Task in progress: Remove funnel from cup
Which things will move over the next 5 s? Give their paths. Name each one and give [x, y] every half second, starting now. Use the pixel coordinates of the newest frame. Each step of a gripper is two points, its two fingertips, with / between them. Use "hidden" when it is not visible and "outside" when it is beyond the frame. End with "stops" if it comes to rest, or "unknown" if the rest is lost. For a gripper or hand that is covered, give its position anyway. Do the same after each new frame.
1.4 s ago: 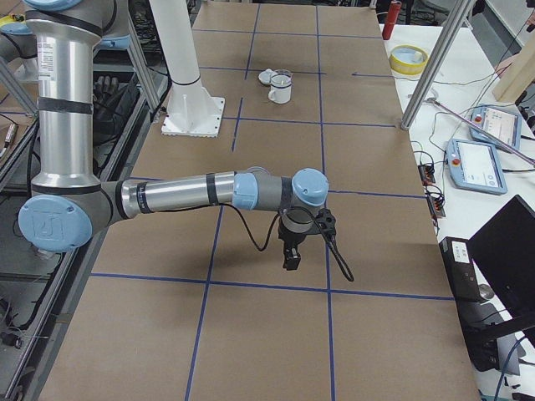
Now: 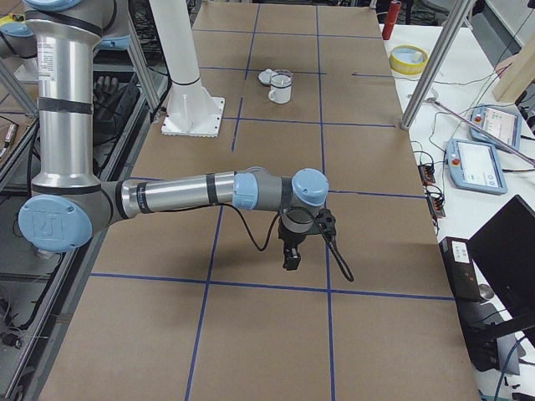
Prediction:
robot's left gripper: [305, 1]/[308, 5] [306, 22]/[314, 27] [300, 47]/[310, 53] [289, 63]/[300, 70] [281, 76]/[293, 84] [282, 82]/[291, 89] [283, 84]/[289, 89] stops

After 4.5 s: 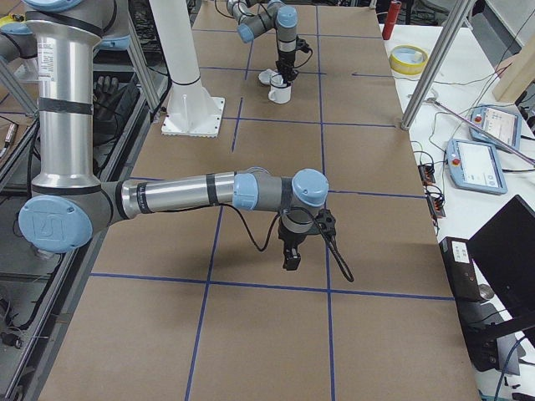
clear glass funnel: [282, 78] [282, 78] [280, 78] [290, 71] [314, 71] [335, 71] [336, 77] [337, 84] [338, 89] stops
robot's left gripper: [286, 87]/[289, 89] [286, 87]/[289, 90] [287, 88]/[288, 88] [299, 70]/[300, 71] [324, 57]/[325, 57] [347, 69]/[348, 68] [354, 71]/[354, 71] [349, 78]/[349, 77] [341, 85]/[345, 81] [324, 81]/[335, 74] [302, 66]/[312, 68]

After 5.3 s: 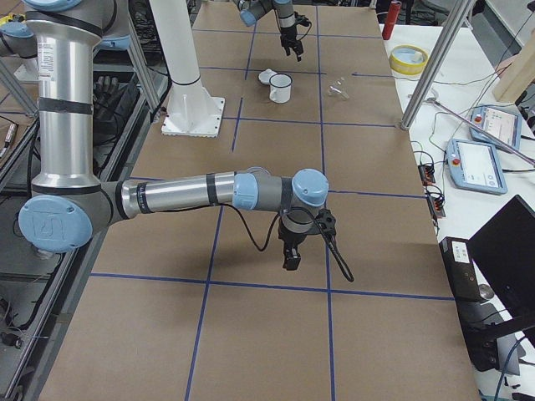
white lid with knob: [268, 77] [268, 77] [268, 77] [268, 77] [268, 77] [268, 77] [268, 77] [270, 73] [273, 66] [275, 60] [278, 65]
robot's left gripper: [291, 60]/[300, 65] [273, 66]/[283, 72] [267, 70]/[275, 76] [263, 72]/[270, 79] [265, 73]/[272, 78] [268, 73]/[274, 77] [268, 73]/[274, 77] [269, 74]/[273, 76] [269, 58]/[273, 61] [273, 51]/[278, 53] [277, 64]/[281, 67]

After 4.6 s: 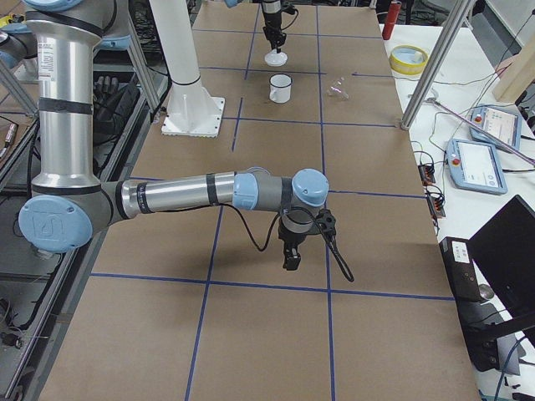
white lid with knob: [276, 58] [278, 68] [280, 73] [280, 75] stops
robot's left gripper: [275, 55]/[279, 57] [277, 66]/[282, 69] [280, 71]/[284, 74] [280, 73]/[285, 76] [281, 73]/[285, 76] [281, 75]/[286, 78] [279, 70]/[289, 77] [294, 46]/[301, 54] [311, 13]/[315, 22] outside/[319, 0] outside

